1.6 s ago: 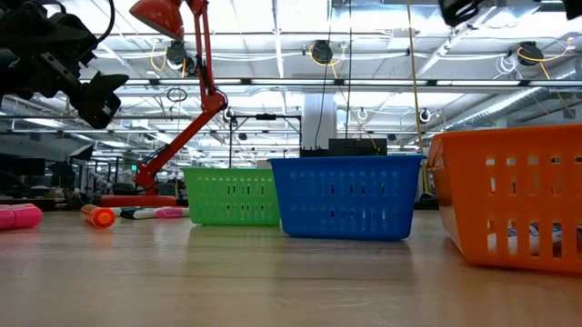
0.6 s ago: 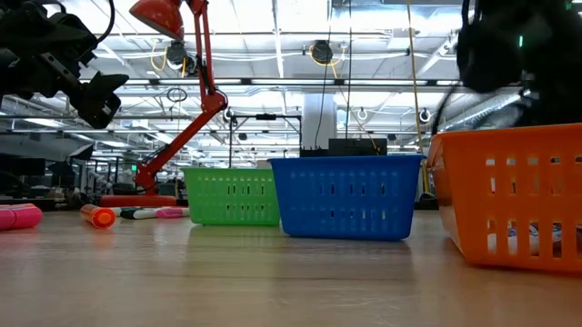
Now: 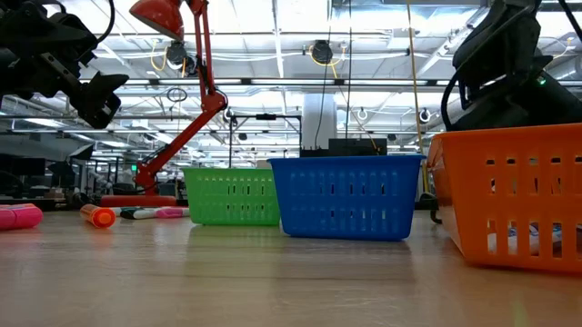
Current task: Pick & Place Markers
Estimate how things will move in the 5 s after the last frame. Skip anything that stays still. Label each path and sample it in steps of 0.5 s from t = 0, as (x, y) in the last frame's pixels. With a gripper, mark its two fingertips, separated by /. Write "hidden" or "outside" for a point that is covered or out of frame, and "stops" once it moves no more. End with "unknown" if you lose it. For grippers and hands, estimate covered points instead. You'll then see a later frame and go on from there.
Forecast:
robot's right gripper: outside outside outside outside outside outside (556, 225)/(556, 225) (517, 195)/(517, 195) (568, 234)/(568, 234) (566, 232)/(566, 232) (550, 199)/(550, 199)

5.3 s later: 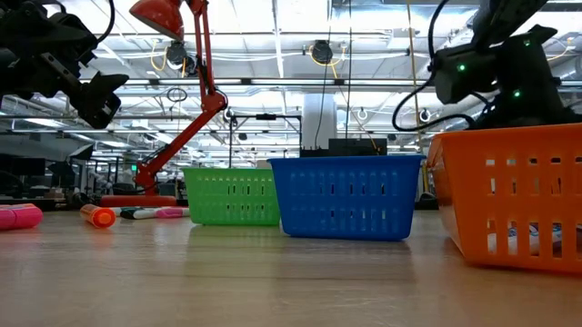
light green and white marker: hidden hidden hidden hidden hidden hidden hidden (487, 58) (518, 53) (498, 104) hidden
robot's right gripper: (551, 198)/(552, 198) (546, 206)/(566, 200) outside outside (542, 238)/(550, 237) (569, 250)/(571, 250) (471, 186)/(473, 187) (414, 61)/(414, 64) (458, 53)/(456, 66) (477, 34)/(469, 63) outside/(459, 46)

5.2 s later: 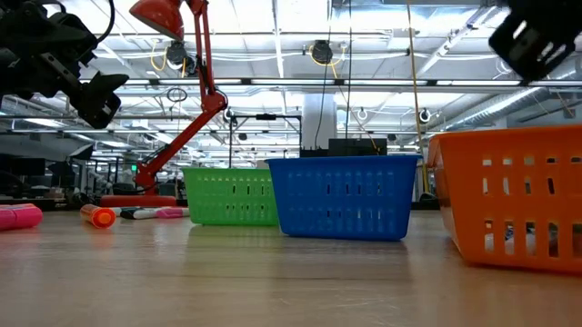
robot's right gripper: outside outside/(570, 76) outside outside outside (540, 192)/(542, 194) (442, 29)/(441, 34) outside outside/(492, 47) (464, 6)/(445, 50) outside

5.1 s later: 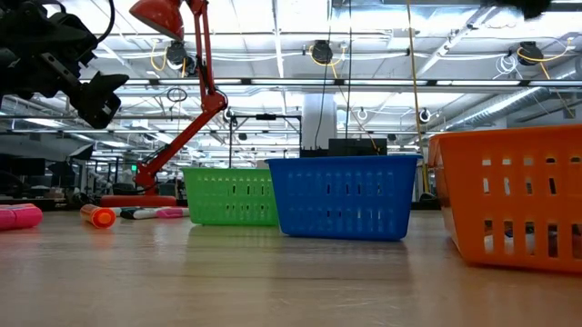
robot's right gripper: outside/(441, 11) (422, 22)/(437, 25) outside (467, 162)/(482, 162) (482, 215)/(500, 216) (471, 225)/(486, 226) (442, 211)/(455, 213) (430, 201)/(442, 204) (428, 223)/(440, 223) (445, 234)/(446, 234) (402, 182)/(404, 183)

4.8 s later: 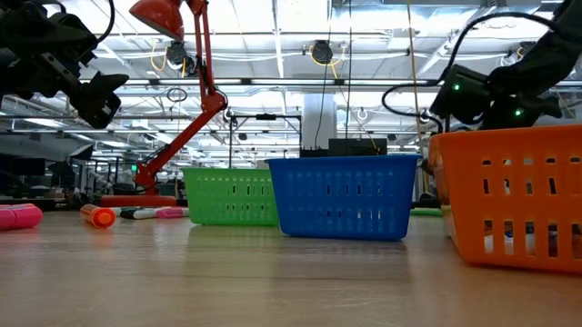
yellow highlighter: hidden (371, 88) (357, 108) (347, 157) (346, 218) stops
green highlighter: (434, 213) (434, 213) (434, 213) (434, 213) (434, 213) (434, 213) (434, 213) (434, 213) (434, 211) (424, 195) (418, 209)
robot's right gripper: (432, 214)/(434, 214) (363, 99)/(363, 101) (319, 123)/(319, 126) (317, 121)/(318, 128) (315, 123)/(316, 131) (355, 135)/(358, 139) (431, 202)/(441, 200) (448, 231)/(456, 231) (451, 232)/(454, 233) (388, 131)/(388, 133) (363, 68)/(362, 70)

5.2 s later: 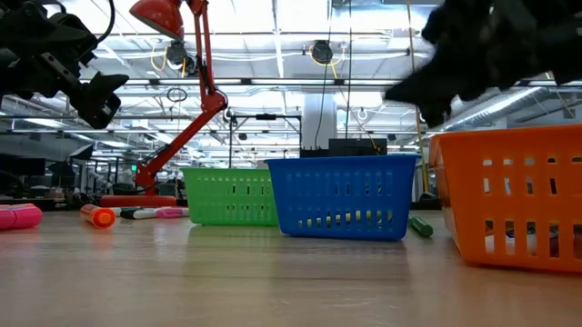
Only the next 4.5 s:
yellow highlighter: (346, 218) (346, 218) (343, 218) (341, 218) (340, 218) (340, 218) (340, 218) (340, 218) (336, 218) (328, 219)
green highlighter: (418, 225) (418, 225) (412, 227) (406, 229) (408, 230) (413, 230) (418, 230) (422, 229) (422, 227) (421, 223)
blue plastic basket: (344, 197) (344, 197) (344, 197) (344, 197) (344, 197) (344, 197) (344, 197) (344, 197) (339, 197) (332, 197)
green plastic basket: (236, 196) (236, 196) (233, 196) (231, 196) (230, 196) (230, 196) (230, 196) (230, 196) (227, 196) (223, 196)
robot's right gripper: (375, 103)/(373, 107) (404, 184)/(397, 185) (394, 217)/(385, 213) (392, 232)/(381, 228) (409, 236)/(399, 234) (389, 192)/(386, 192) (393, 213)/(393, 213) (404, 223)/(404, 223) (373, 211)/(373, 211) (395, 230)/(395, 230)

